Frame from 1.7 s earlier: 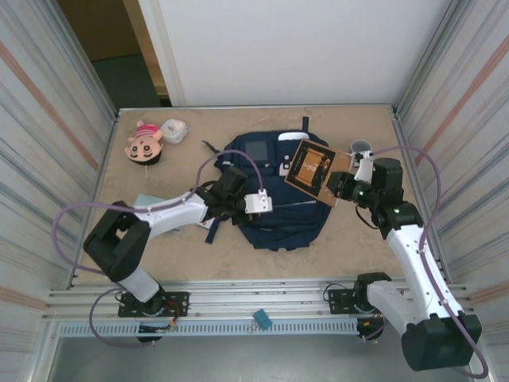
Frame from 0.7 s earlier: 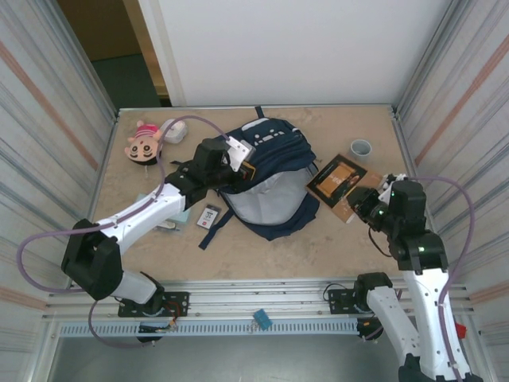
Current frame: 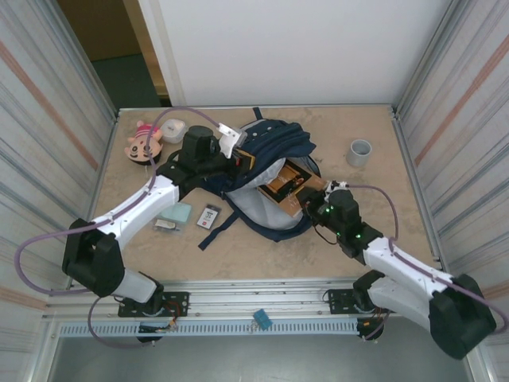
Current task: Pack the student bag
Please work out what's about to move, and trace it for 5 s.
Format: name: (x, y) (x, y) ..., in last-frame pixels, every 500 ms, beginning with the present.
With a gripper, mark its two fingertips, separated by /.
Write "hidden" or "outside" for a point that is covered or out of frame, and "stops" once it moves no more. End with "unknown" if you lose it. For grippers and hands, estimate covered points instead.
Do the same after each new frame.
navy blue backpack: (266, 178) (266, 178) (266, 178) (266, 178) (265, 179) (265, 179) (265, 179) (265, 179) (264, 172) (264, 168) (264, 168)
orange and black book: (291, 187) (278, 176) (259, 168) (258, 171) hidden hidden hidden hidden hidden hidden hidden
robot's left gripper: (252, 157)/(253, 158) (255, 154)/(255, 155) (254, 153)/(255, 153) (253, 152)/(253, 153) (255, 163)/(255, 164) (264, 200)/(267, 208) (228, 167)/(240, 179) (208, 186)/(221, 192) (210, 193)/(221, 197) (224, 194)/(229, 197) (232, 192)/(232, 193)
robot's right gripper: (297, 191)/(298, 194) (277, 173)/(278, 176) (264, 167)/(266, 172) (276, 176)/(281, 190) (316, 176)/(324, 189) (318, 182)/(336, 184) (278, 230)/(287, 209) (278, 228)/(279, 221) (282, 188)/(282, 187) (287, 186)/(287, 186) (288, 184)/(288, 183)

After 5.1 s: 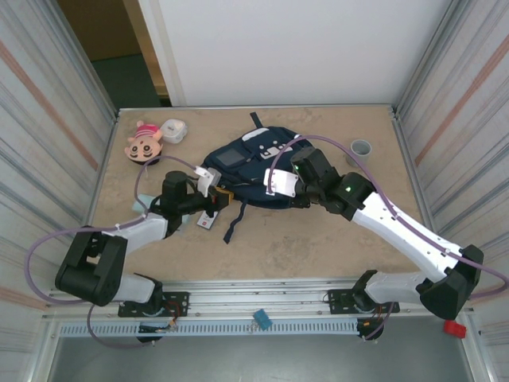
robot's left gripper: (232, 193)/(233, 194) (247, 201)/(248, 202) (247, 194)/(254, 211) (236, 193)/(242, 216) (252, 196)/(253, 201) (260, 208)/(261, 208) (261, 206)/(261, 207) (263, 205)/(263, 205) (263, 205)/(264, 206) (260, 205)/(260, 206) (252, 203)/(253, 209)
robot's right gripper: (287, 183)/(287, 183) (280, 189)/(280, 188) (285, 195)/(285, 195) (293, 203)/(293, 202) (296, 202)/(296, 202) (302, 206)/(314, 198) (279, 213)/(292, 216) (272, 211)/(281, 217) (276, 207)/(277, 208) (299, 207)/(300, 208) (305, 216)/(306, 216)

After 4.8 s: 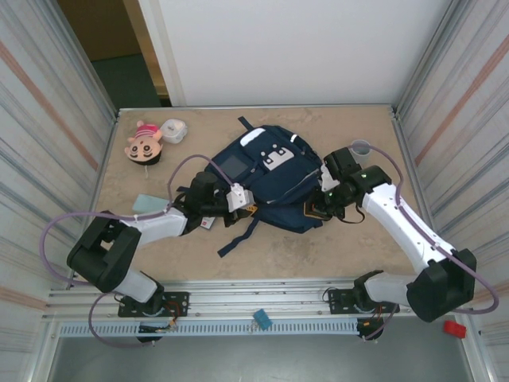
navy blue backpack: (269, 177) (266, 178) (264, 179) (262, 179) (264, 176) (262, 176) (262, 176) (262, 176) (257, 177) stops
robot's left gripper: (255, 206)/(255, 206) (237, 192)/(248, 200) (224, 220)/(234, 209) (233, 219)/(239, 209) (230, 197)/(231, 196) (218, 197)/(226, 188) (223, 220)/(231, 210) (230, 214)/(232, 210) (217, 208)/(217, 207) (204, 204)/(217, 195) (243, 194)/(252, 212)
robot's right gripper: (309, 213)/(310, 213) (299, 223)/(300, 223) (294, 223)/(295, 223) (288, 226)/(289, 226) (271, 234)/(272, 234) (245, 224)/(246, 224) (241, 224)/(242, 224) (240, 225)/(241, 225) (273, 219)/(274, 219) stops

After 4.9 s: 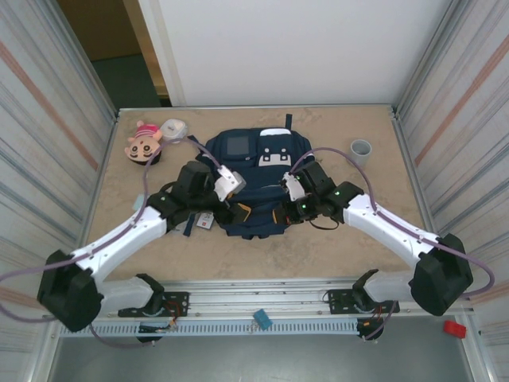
navy blue backpack: (256, 178) (257, 179) (259, 180) (260, 181) (259, 189) (261, 194) stops
robot's left gripper: (237, 193)/(248, 209) (262, 204)/(263, 208) (248, 192)/(248, 193) (248, 191)/(248, 192) (249, 174)/(255, 195) (207, 186)/(225, 188) (222, 204)/(239, 204) (212, 189)/(232, 196) (253, 199)/(261, 221) (276, 205)/(277, 229) (280, 215)/(280, 219)
robot's right gripper: (276, 218)/(277, 218) (278, 214)/(279, 214) (303, 193)/(304, 193) (318, 185)/(318, 185) (321, 176)/(334, 185) (297, 211)/(312, 219) (289, 207)/(302, 215) (300, 198)/(315, 206) (314, 193)/(329, 199) (314, 199)/(330, 204) (314, 198)/(330, 203)

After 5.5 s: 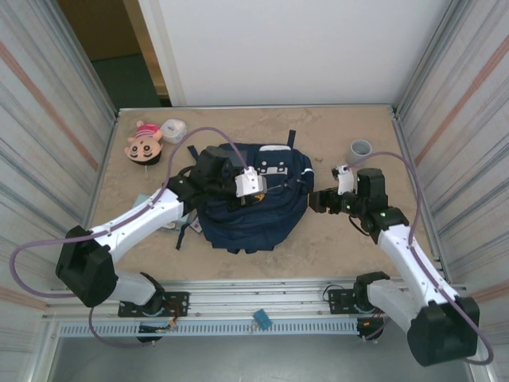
robot's left gripper: (262, 193)/(262, 194) (260, 187)/(260, 189) (261, 187)/(261, 189) (266, 179)/(266, 181) (269, 183)/(269, 184) (253, 198)/(253, 199) (253, 197)/(253, 198) (252, 195)/(252, 196) (253, 194)/(253, 196) (254, 192)/(254, 194) (254, 190)/(254, 191)
robot's right gripper: (310, 195)/(327, 191) (307, 188)/(319, 180) (298, 192)/(312, 181) (286, 217)/(300, 207) (286, 219)/(301, 212) (303, 200)/(324, 191) (300, 179)/(308, 179) (291, 190)/(296, 191) stops

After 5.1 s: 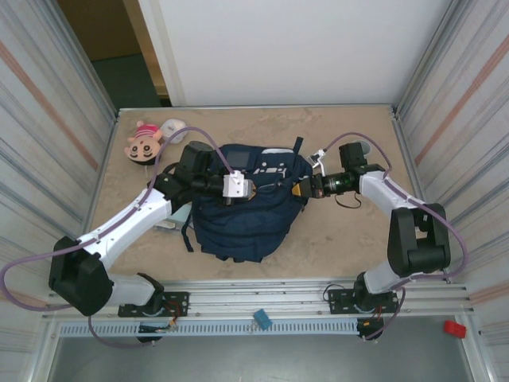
robot's right gripper: (294, 191)/(294, 191) (297, 191)/(304, 191) (299, 195)/(307, 185) (295, 190)/(297, 187) (298, 189)/(298, 189) (293, 188)/(295, 183) (295, 188)/(295, 188) (293, 192)/(293, 192) (289, 192)/(290, 192) (287, 190)/(290, 190) (288, 197)/(293, 194)

